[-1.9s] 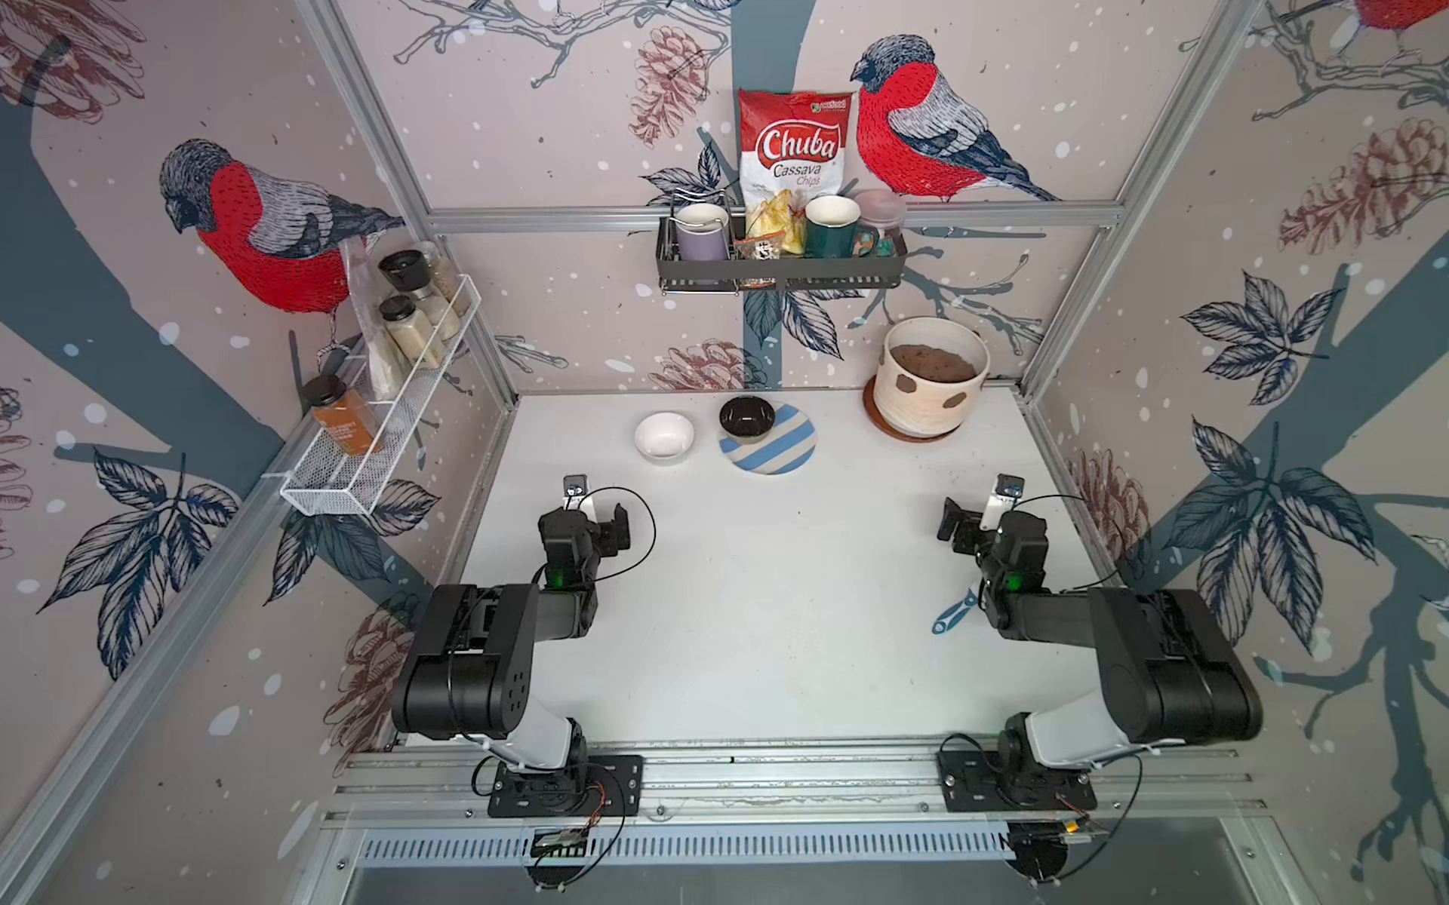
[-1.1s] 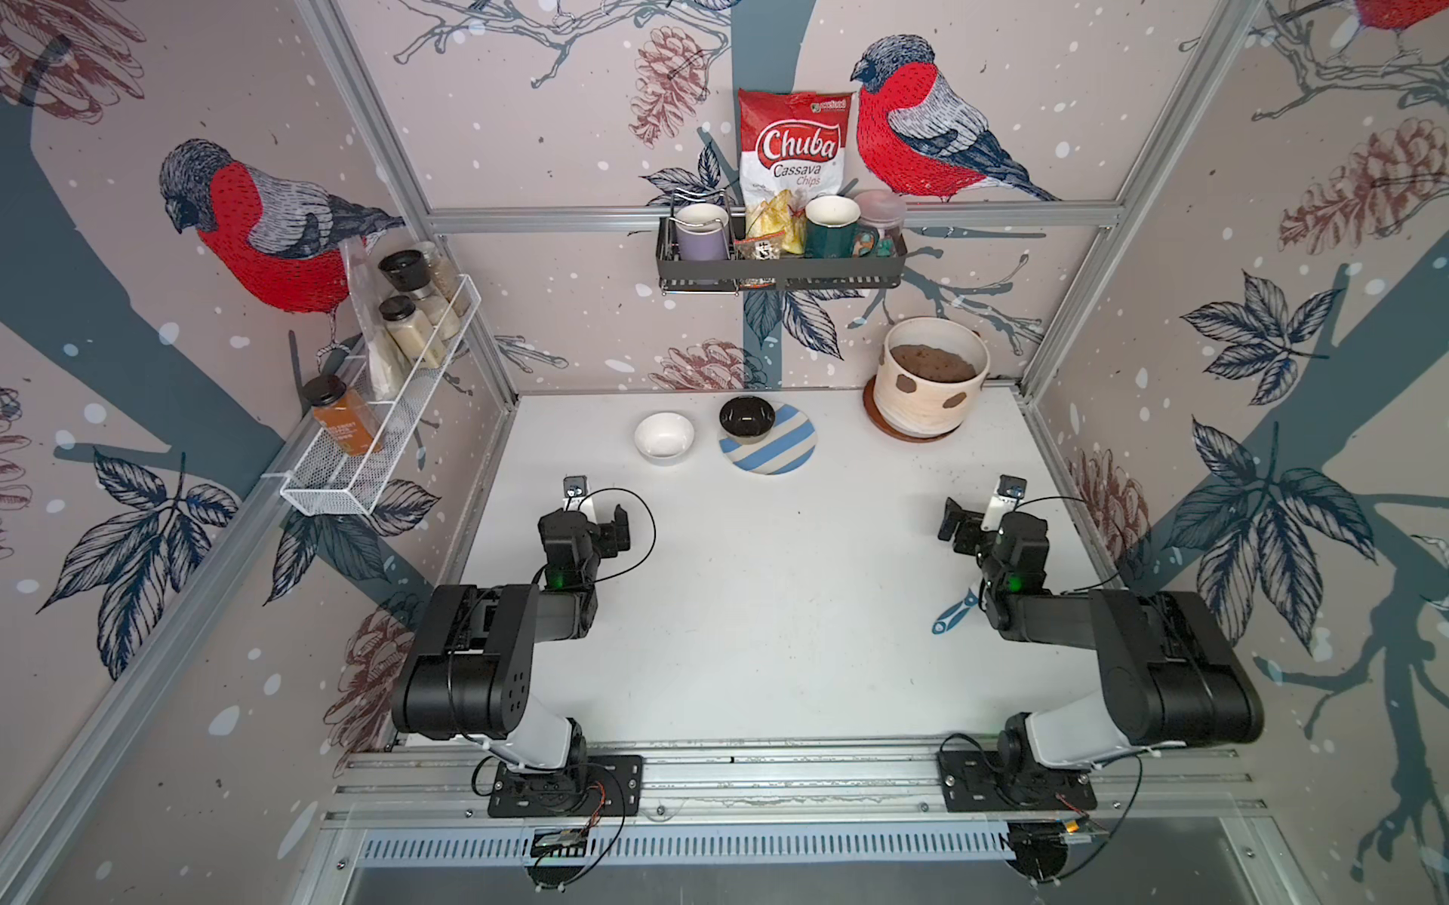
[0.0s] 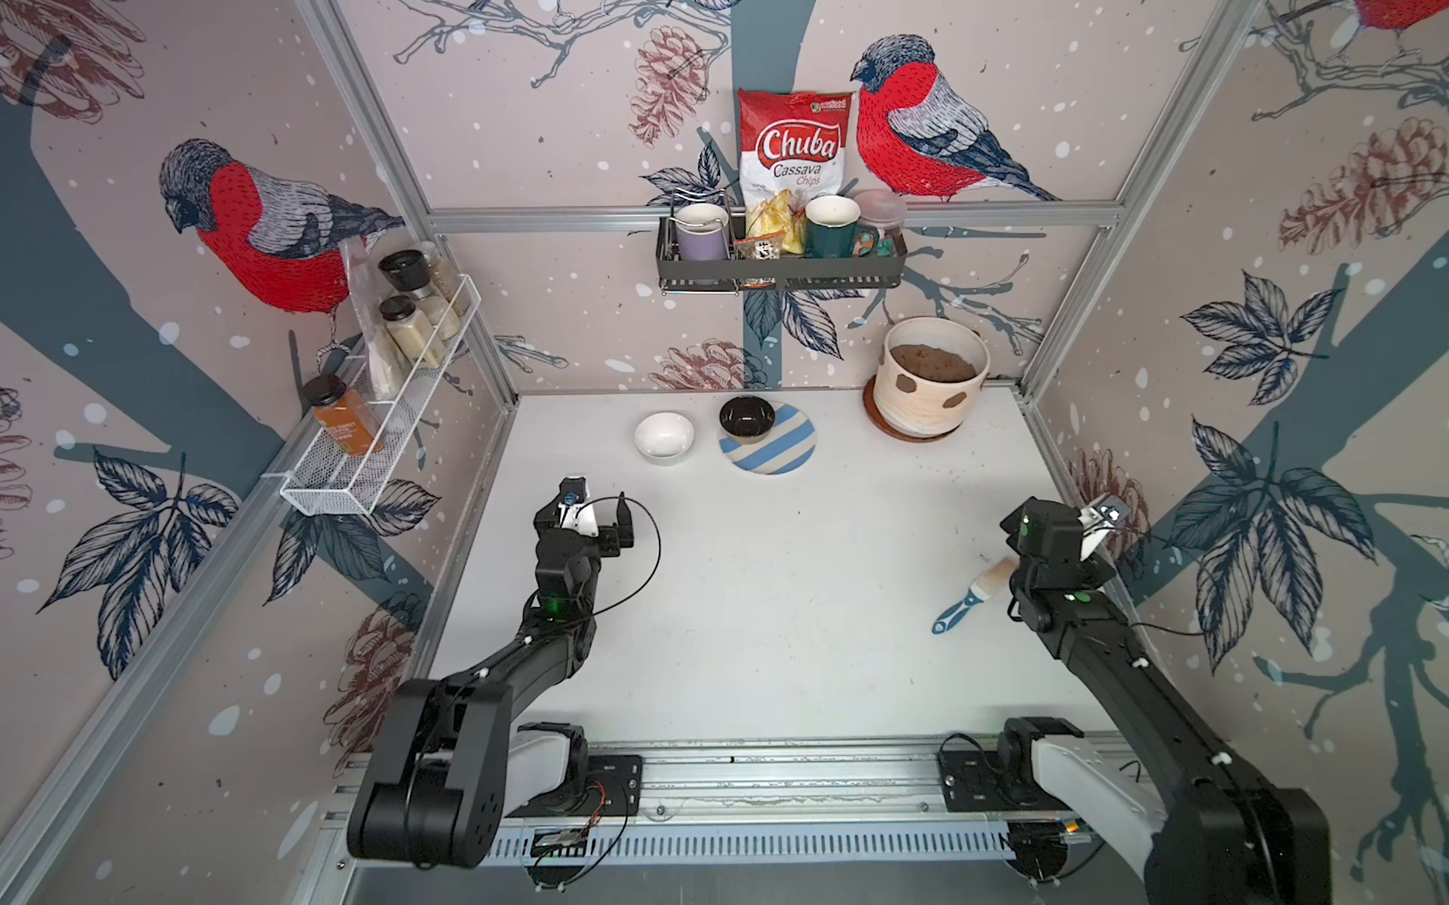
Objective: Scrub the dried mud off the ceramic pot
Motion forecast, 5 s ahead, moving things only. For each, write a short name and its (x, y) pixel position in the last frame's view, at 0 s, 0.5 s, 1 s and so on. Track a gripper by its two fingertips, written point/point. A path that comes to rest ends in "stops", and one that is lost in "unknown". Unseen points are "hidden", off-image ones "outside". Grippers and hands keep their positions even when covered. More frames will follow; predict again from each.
cream ceramic pot with soil: (931, 376) (931, 376) (931, 376) (931, 376) (931, 376) (931, 376) (932, 378) (934, 383) (946, 400) (936, 425) (910, 449)
terracotta saucer: (915, 405) (915, 405) (915, 405) (915, 405) (915, 405) (915, 405) (917, 407) (920, 411) (931, 426) (921, 450) (898, 473)
robot's left gripper: (562, 496)/(620, 495) (555, 461)/(614, 445) (607, 451)/(662, 444) (729, 470)/(776, 510) (767, 515)/(801, 566) (766, 507)/(807, 551) (764, 504)/(805, 548) (769, 509)/(809, 554) (777, 511)/(816, 556) (785, 518)/(822, 566) (782, 519)/(818, 568)
robot's right gripper: (1038, 507)/(1089, 554) (1029, 509)/(1066, 565) (989, 491)/(1031, 543) (947, 428)/(988, 473) (965, 383)/(1006, 422) (973, 377)/(1012, 413) (959, 377)/(988, 411) (974, 384)/(1001, 415) (971, 410)/(1002, 440) (945, 443)/(980, 472) (912, 464)/(953, 490)

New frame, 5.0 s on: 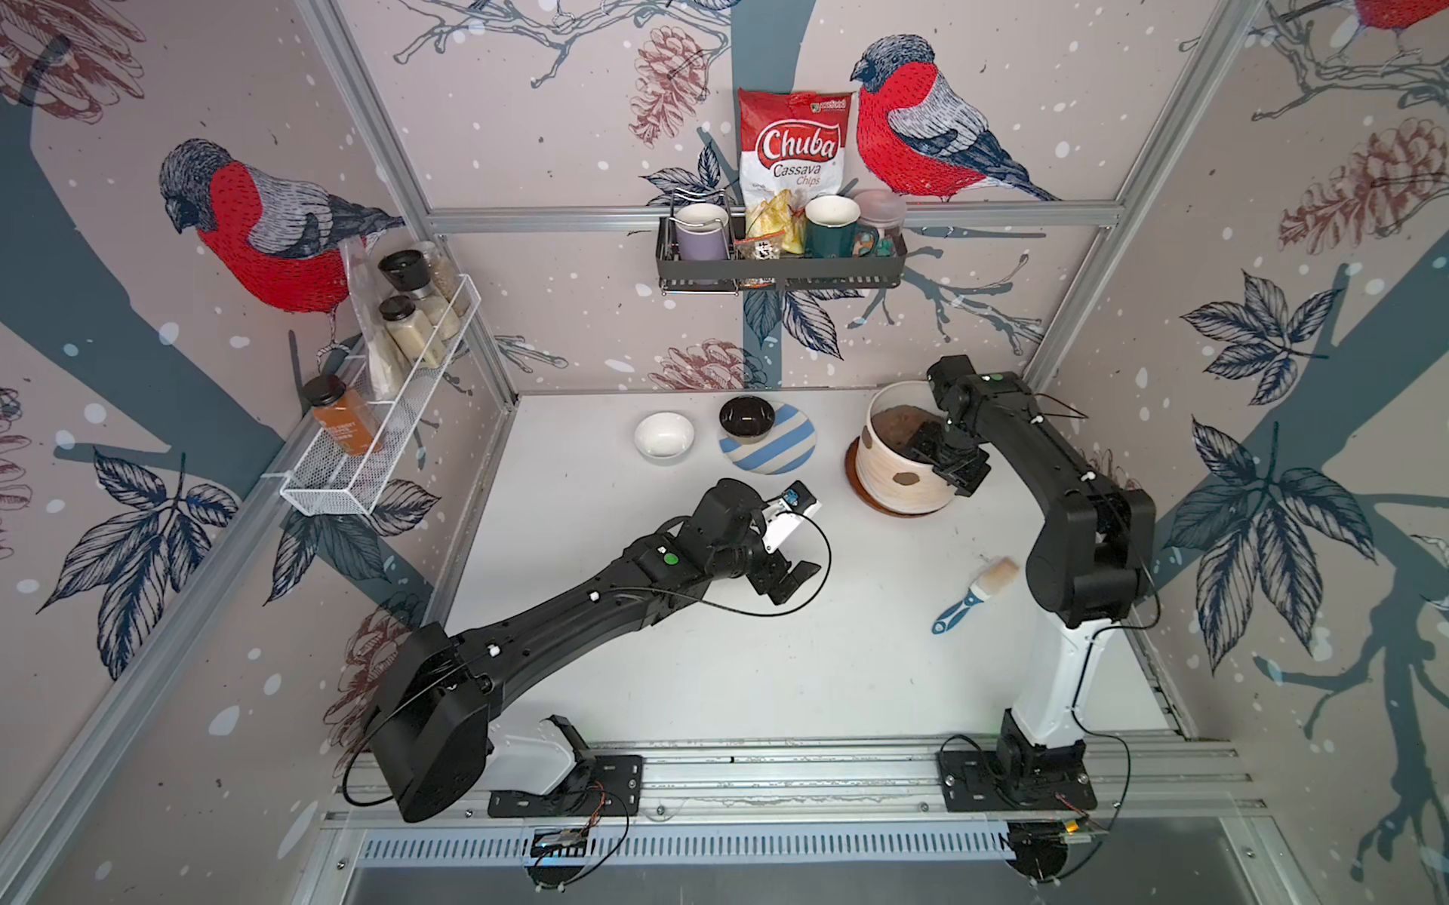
cream ceramic pot with soil: (910, 448) (903, 457) (901, 462) (901, 462) (901, 462) (901, 462) (872, 476) (823, 512) (789, 538) (777, 544) (760, 534)
terracotta saucer: (899, 473) (890, 482) (885, 486) (885, 486) (885, 486) (885, 486) (858, 501) (810, 539) (779, 568) (770, 577) (756, 568)
robot's left gripper: (782, 519)/(818, 568) (778, 519)/(814, 570) (777, 519)/(811, 571) (780, 523)/(813, 575) (778, 522)/(811, 575) (762, 511)/(799, 563) (749, 492)/(791, 541) (693, 458)/(747, 496) (719, 490)/(762, 538) (674, 518)/(724, 549) (614, 548)/(674, 554)
robot's right gripper: (913, 464)/(953, 491) (898, 470)/(943, 492) (907, 473)/(965, 499) (956, 458)/(1003, 490) (951, 467)/(972, 481) (953, 474)/(959, 477) (927, 477)/(933, 478) (884, 484)/(890, 485) (827, 499)/(831, 497) (810, 498)/(813, 495) (781, 479)/(783, 475)

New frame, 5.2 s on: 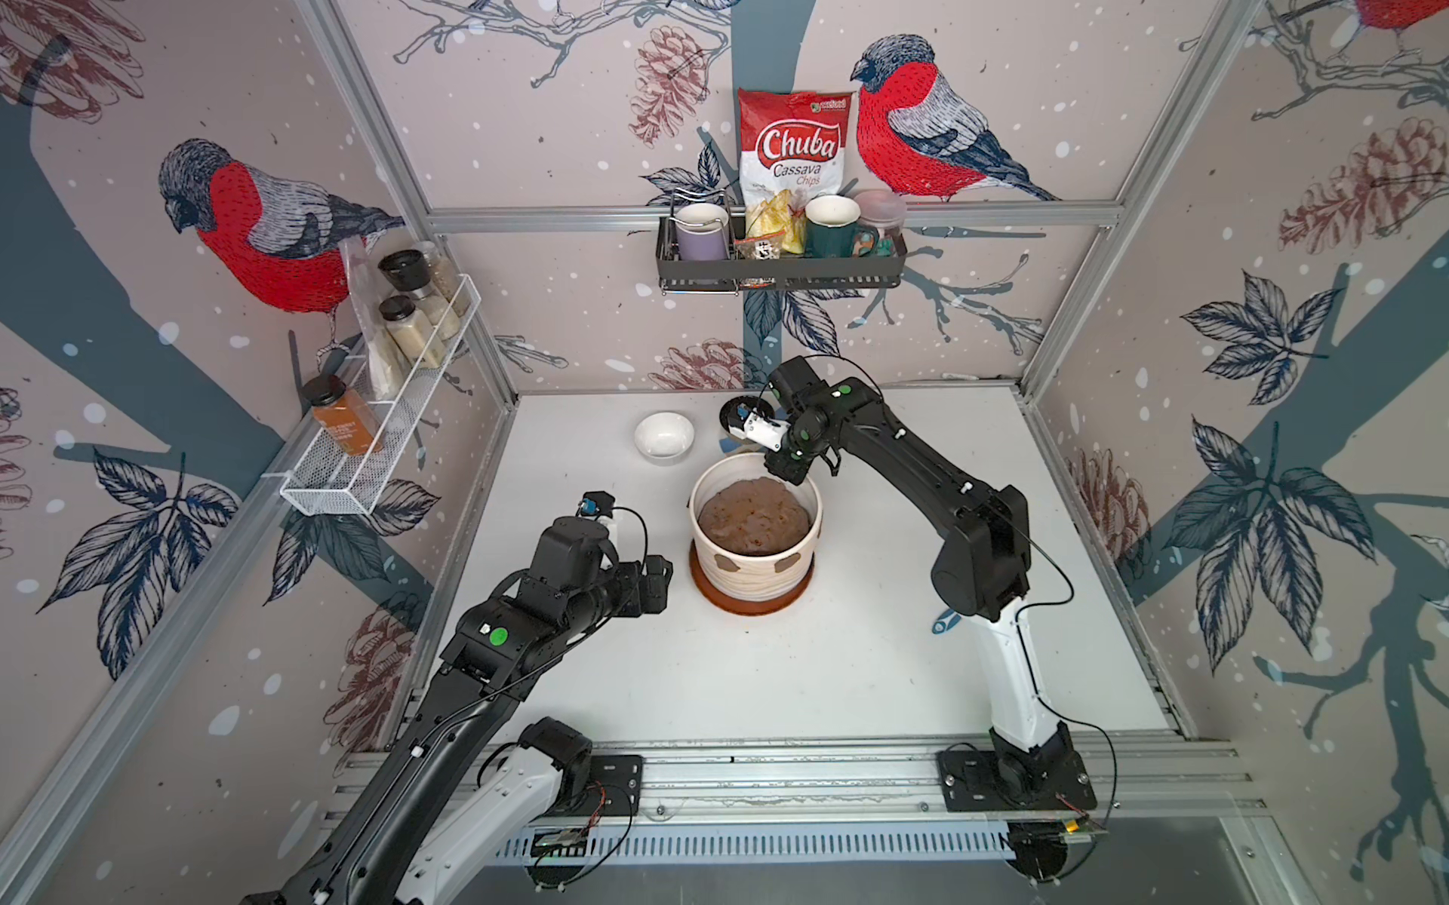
blue-handled scrub brush: (976, 595) (976, 595) (976, 595) (976, 595) (976, 595) (976, 595) (976, 595) (974, 600) (946, 539) (901, 495) (876, 488)
robot's left gripper: (609, 568)/(669, 567) (605, 569)/(665, 566) (634, 543)/(690, 550) (737, 493)/(780, 540) (775, 496)/(807, 547) (753, 480)/(791, 531) (742, 476)/(782, 526) (741, 476)/(781, 526) (769, 478)/(810, 525) (801, 493)/(836, 525) (821, 512)/(851, 533)
robot's right gripper: (770, 473)/(773, 467) (760, 449)/(769, 435) (823, 417)/(859, 399) (928, 486)/(981, 518) (985, 566)/(1036, 613) (968, 578)/(1004, 623) (980, 583)/(1008, 616) (979, 586)/(993, 601) (952, 518)/(969, 529) (895, 470)/(910, 475) (868, 462)/(882, 466)

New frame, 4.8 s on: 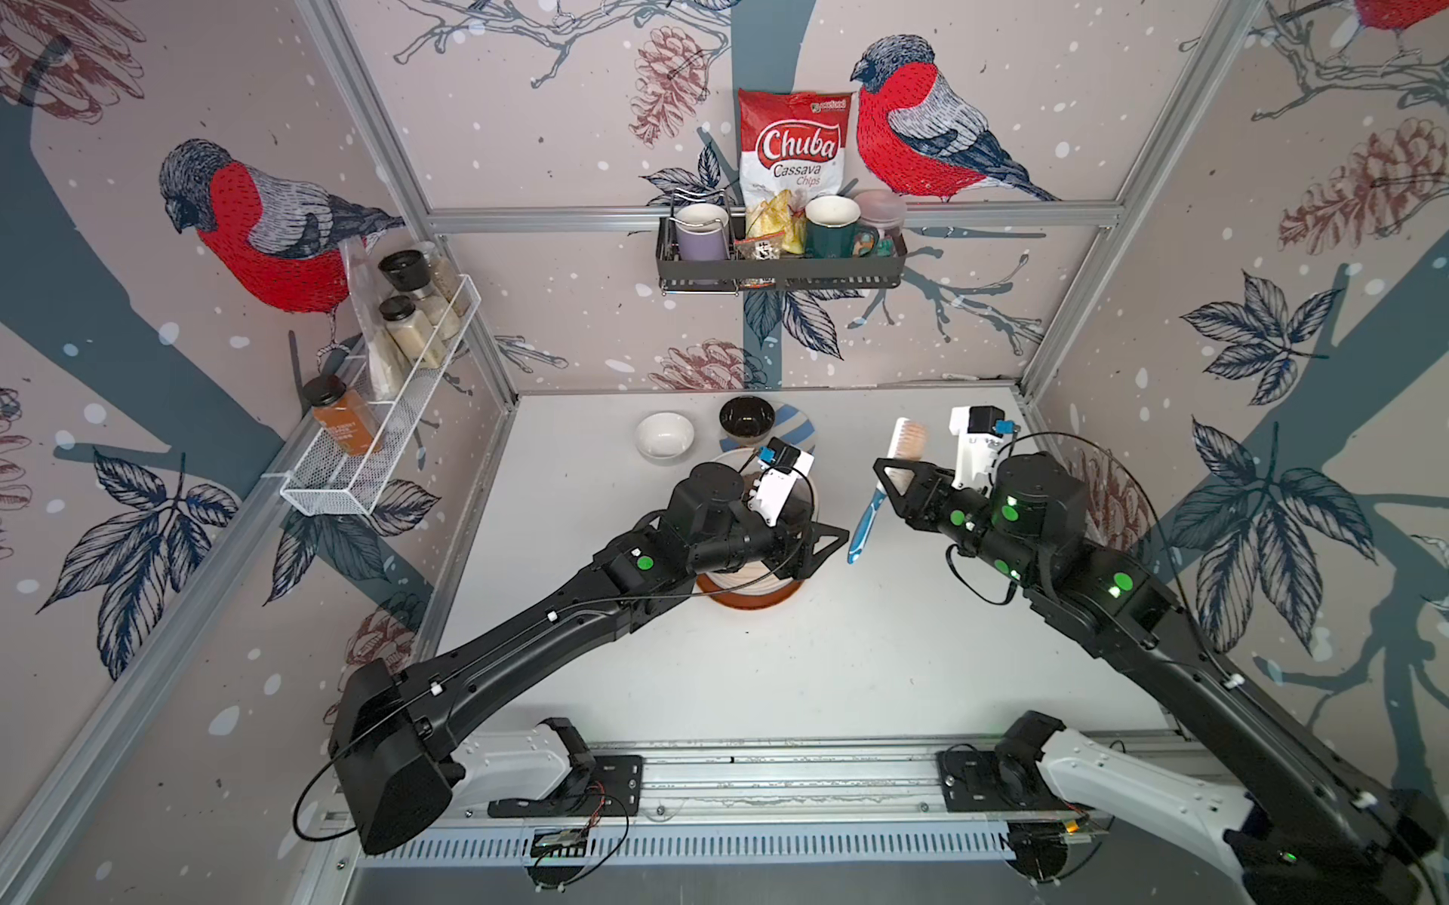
blue-handled scrub brush: (883, 489) (862, 485) (854, 486) (865, 473) (882, 472) (899, 471) (886, 482) (843, 513) (819, 526) (812, 527) (806, 529)
robot's left gripper: (814, 510)/(847, 535) (829, 517)/(851, 531) (842, 531)/(846, 533) (866, 519)/(870, 520) (900, 512)/(902, 512) (903, 524)/(904, 525) (868, 511)/(872, 524) (804, 493)/(845, 501) (776, 498)/(814, 492) (803, 500)/(818, 495) (798, 493)/(811, 488)
robot's right gripper: (878, 464)/(893, 468) (852, 462)/(866, 466) (841, 466)/(868, 473) (868, 491)/(890, 483) (889, 496)/(893, 478) (885, 471)/(885, 470) (876, 482)/(877, 480) (828, 517)/(831, 514) (806, 532)/(810, 528) (798, 537)/(802, 533) (802, 554)/(835, 517)

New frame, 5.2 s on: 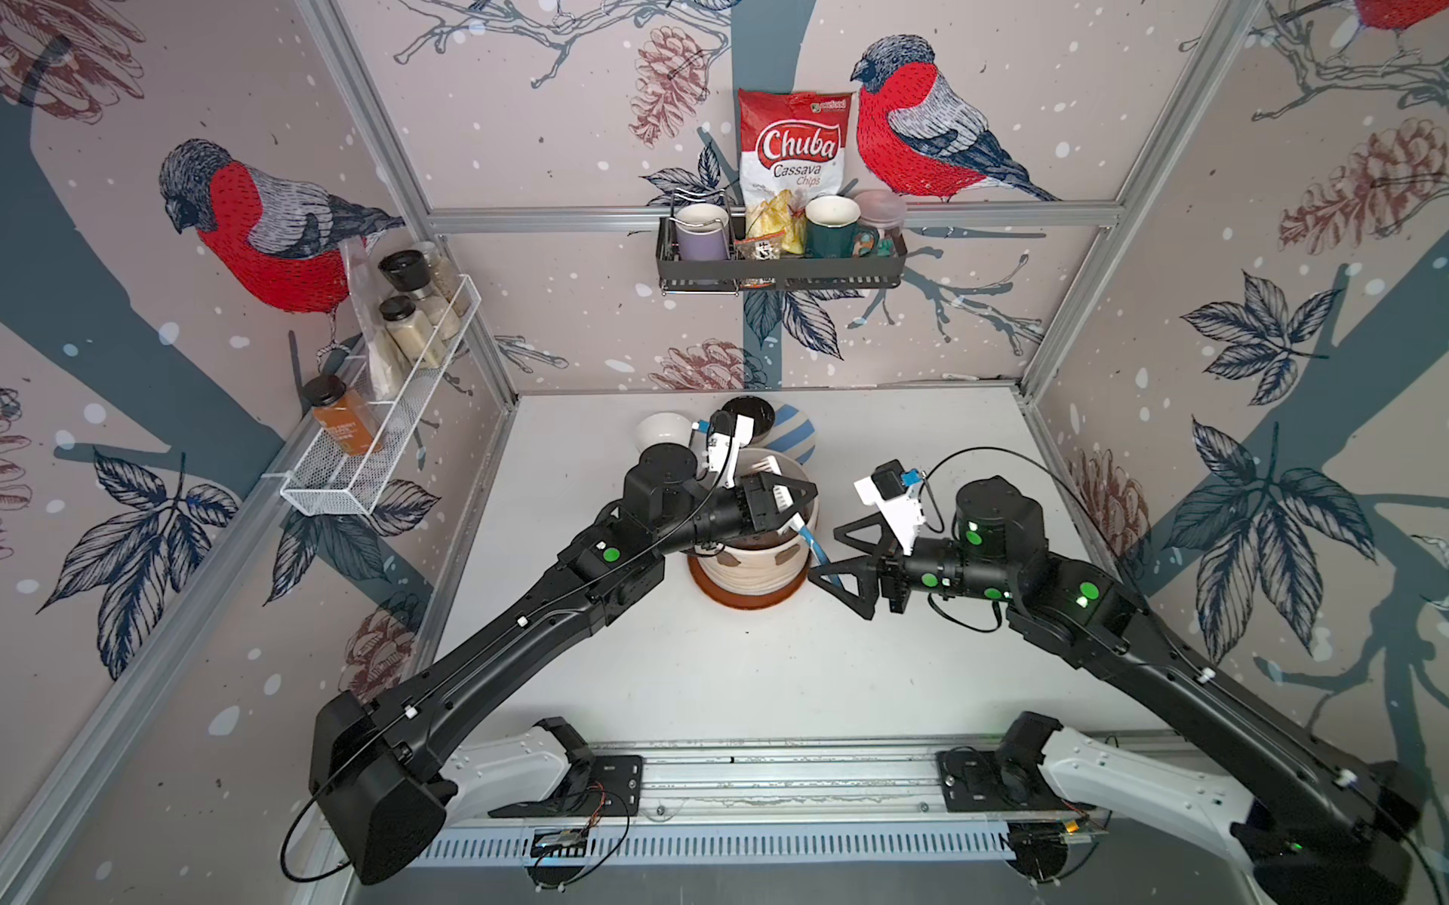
robot's right gripper: (810, 574)/(833, 536) (802, 577)/(806, 560) (803, 560)/(805, 556) (818, 549)/(823, 544) (825, 526)/(831, 521) (809, 553)/(837, 522) (819, 562)/(835, 539) (810, 544)/(813, 540) stops

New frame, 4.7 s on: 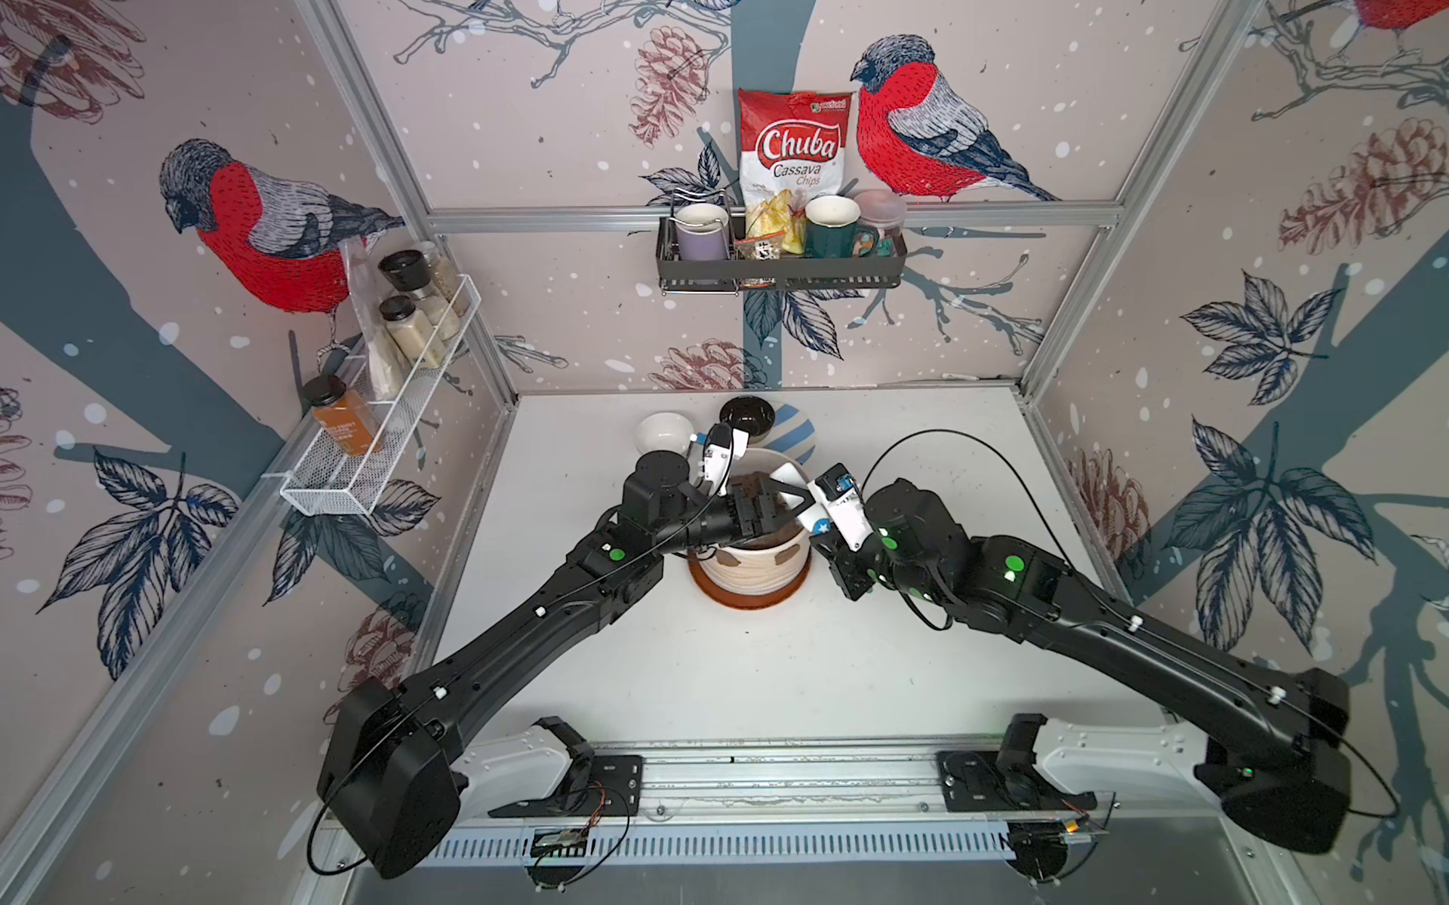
blue-handled scrub brush: (820, 527) (817, 536) (815, 543) (826, 542) (841, 540) (842, 543) (839, 543) (842, 546) (844, 552) (806, 582) (781, 600)
robot's left gripper: (786, 509)/(813, 497) (792, 505)/(815, 487) (802, 504)/(816, 487) (808, 500)/(815, 492) (813, 496)/(817, 489) (816, 498)/(819, 490) (819, 498)/(822, 491) (805, 499)/(828, 476) (745, 491)/(776, 471) (635, 484)/(689, 475) (592, 498)/(646, 486)
robot's right gripper: (814, 540)/(823, 533) (814, 540)/(823, 531) (817, 539)/(825, 530) (823, 547)/(832, 537) (838, 539)/(866, 520) (824, 535)/(834, 534) (821, 539)/(823, 539) (830, 541)/(831, 541) (838, 545)/(840, 544) (797, 592)/(799, 588) (771, 602)/(774, 598)

